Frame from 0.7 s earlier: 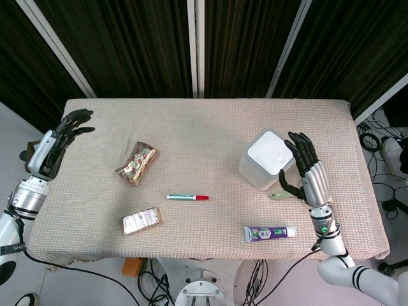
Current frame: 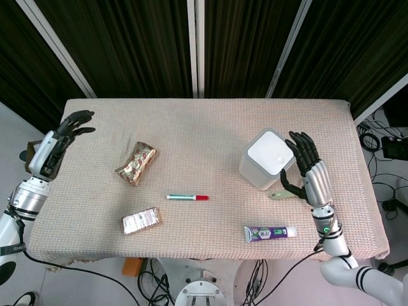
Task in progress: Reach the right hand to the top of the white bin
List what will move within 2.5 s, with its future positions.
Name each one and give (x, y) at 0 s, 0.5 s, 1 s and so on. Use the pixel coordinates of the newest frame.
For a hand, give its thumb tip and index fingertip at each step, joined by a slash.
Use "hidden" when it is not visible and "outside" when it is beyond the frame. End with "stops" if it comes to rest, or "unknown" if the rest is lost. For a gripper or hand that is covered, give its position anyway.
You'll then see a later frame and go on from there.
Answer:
left robot hand: (95, 129)/(94, 113) (89, 167)/(85, 129) (76, 185)/(75, 154) (78, 186)/(76, 154) (78, 187)/(75, 155) (77, 188)/(72, 156)
right robot hand: (283, 170)/(286, 140) (301, 171)/(291, 145) (302, 177)/(290, 152) (298, 177)/(284, 153) (296, 176)/(283, 152) (310, 177)/(305, 149)

